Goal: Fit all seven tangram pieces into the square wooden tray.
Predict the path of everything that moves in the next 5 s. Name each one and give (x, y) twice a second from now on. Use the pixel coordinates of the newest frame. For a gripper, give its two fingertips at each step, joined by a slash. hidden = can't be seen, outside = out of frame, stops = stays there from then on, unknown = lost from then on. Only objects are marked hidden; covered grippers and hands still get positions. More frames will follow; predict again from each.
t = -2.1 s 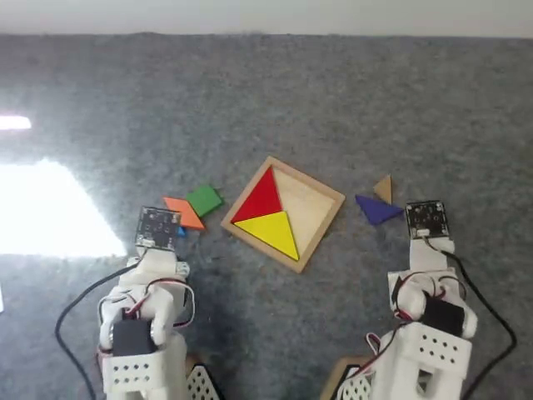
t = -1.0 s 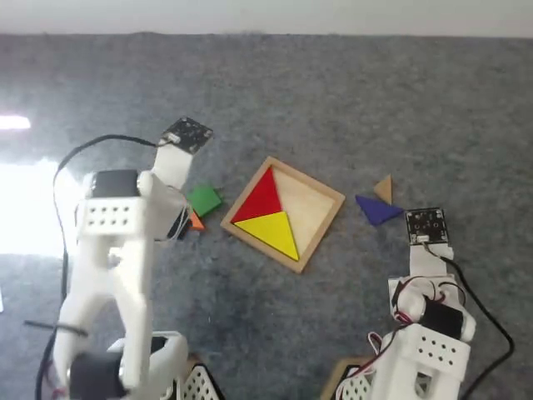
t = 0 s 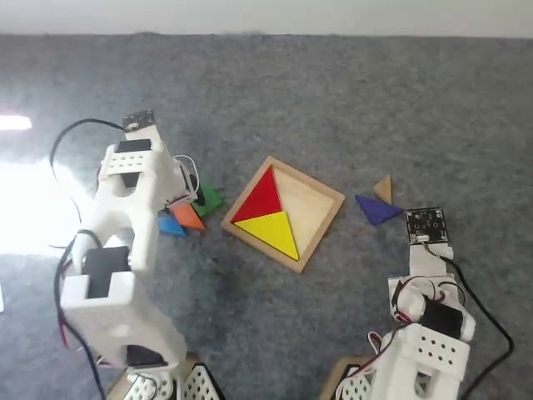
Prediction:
orange parallelogram: (186, 214) (175, 225) (172, 233) (172, 233) (173, 233) (173, 233) (173, 233) (178, 234) (198, 236) (198, 236) (190, 237)
small light blue triangle: (169, 227) (158, 237) (154, 241) (154, 241) (154, 241) (154, 242) (154, 242) (154, 242) hidden hidden hidden
left gripper: (178, 210)/(202, 204) (159, 213)/(182, 208) (163, 220)/(186, 223) (166, 232)/(193, 240) (164, 230)/(189, 236) (162, 228)/(185, 232) (158, 225)/(181, 225) (153, 232)/(175, 234) (187, 236)/(214, 245) (188, 227)/(222, 236) (181, 234)/(209, 244)

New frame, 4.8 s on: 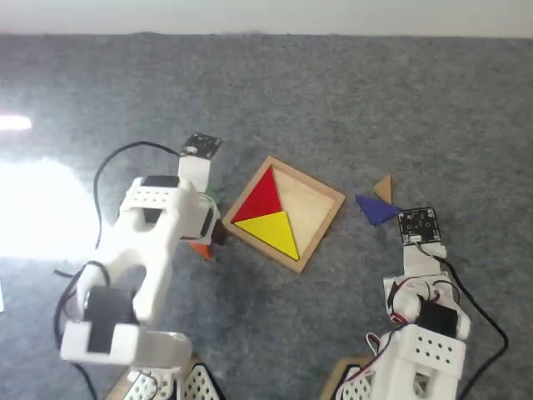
orange parallelogram: (198, 236) (181, 239) (173, 240) (173, 240) (175, 239) (178, 231) (179, 229) (177, 233) (178, 235) (181, 234) (184, 225)
left gripper: (190, 234)/(221, 244) (171, 234)/(195, 244) (162, 238)/(193, 247) (163, 238)/(192, 246) (166, 239)/(189, 247) (170, 223)/(188, 231) (175, 214)/(194, 222) (172, 222)/(195, 232) (171, 226)/(194, 236) (172, 227)/(191, 237) (176, 214)/(194, 224)

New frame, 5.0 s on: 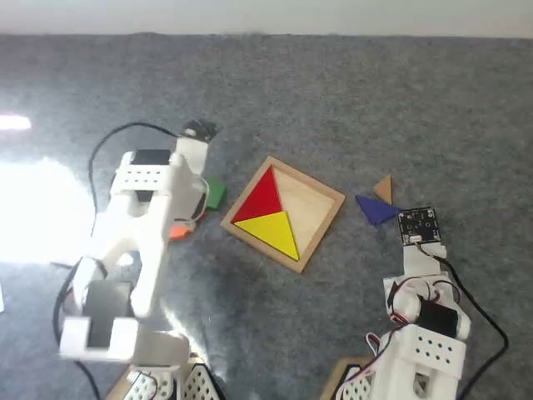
orange parallelogram: (184, 224) (182, 225) (182, 225) (192, 226) (192, 227) (231, 198) (291, 182) (306, 182) (305, 182) (294, 178) (290, 184)
left gripper: (176, 213)/(194, 223) (167, 208)/(197, 217) (166, 216)/(196, 231) (179, 221)/(202, 238) (184, 221)/(201, 237) (221, 193)/(236, 210) (284, 173)/(301, 187) (296, 179)/(316, 177) (294, 182)/(315, 174) (285, 182)/(305, 172) (281, 186)/(303, 179)

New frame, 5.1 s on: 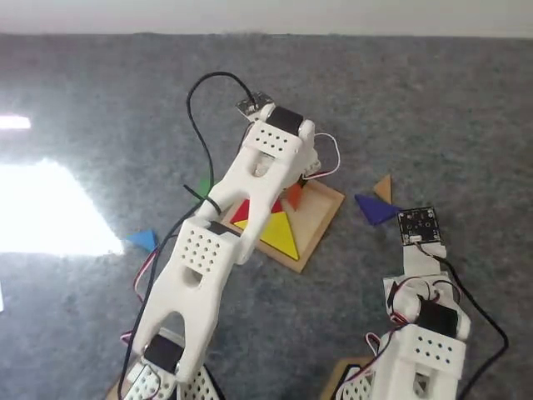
orange parallelogram: (289, 185) (290, 182) (293, 174) (288, 174) (283, 174) (279, 175) (281, 177) (284, 180) (285, 182) (287, 184) (289, 186)
left gripper: (280, 187)/(302, 180) (281, 183)/(303, 177) (283, 175)/(305, 169) (278, 175)/(300, 169) (273, 175)/(296, 170) (268, 174)/(292, 170) (265, 170)/(292, 168) (261, 166)/(292, 166) (248, 165)/(283, 167) (222, 168)/(260, 173) (195, 171)/(238, 178)

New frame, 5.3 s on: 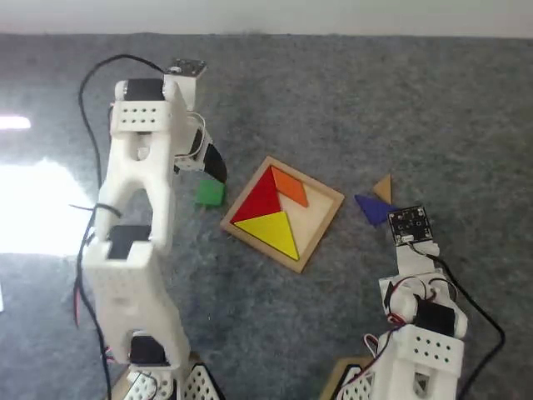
small brown triangle: (384, 189) (384, 189) hidden hidden hidden hidden hidden hidden (408, 198) hidden hidden
left gripper: (179, 173)/(224, 182) (138, 222)/(186, 225) (153, 218)/(207, 212) (136, 216)/(186, 202) (136, 217)/(187, 205) stops
right gripper: (406, 277)/(416, 275) (408, 269)/(421, 267) (385, 197)/(403, 190) (371, 191)/(396, 182) (368, 188)/(397, 180) (369, 190)/(399, 182) (373, 195)/(401, 188) (385, 195)/(407, 192) (398, 194)/(416, 196) (369, 180)/(387, 176) (301, 201)/(317, 193)

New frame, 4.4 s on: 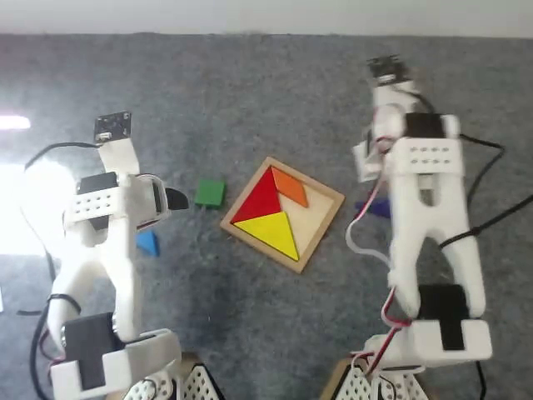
green square: (210, 193) (210, 193) (210, 193) (210, 193) (210, 193) (210, 193) (210, 193) (210, 193) (211, 194) (210, 195) (228, 189)
left gripper: (137, 217)/(188, 206) (137, 217)/(188, 206) (137, 217)/(188, 206) (137, 217)/(188, 206) (137, 217)/(188, 206) (138, 219)/(189, 208) (144, 213)/(194, 204) (155, 198)/(205, 192) (195, 194)/(240, 202) (192, 194)/(229, 201) (212, 187)/(245, 197)
right gripper: (383, 176)/(401, 173) (315, 197)/(331, 190) (280, 211)/(294, 200) (286, 212)/(299, 200) (286, 213)/(301, 200) (288, 213)/(305, 199) (307, 213)/(326, 199) (351, 211)/(372, 200) (400, 262)/(421, 258) (399, 267)/(420, 262) (398, 268)/(419, 263)

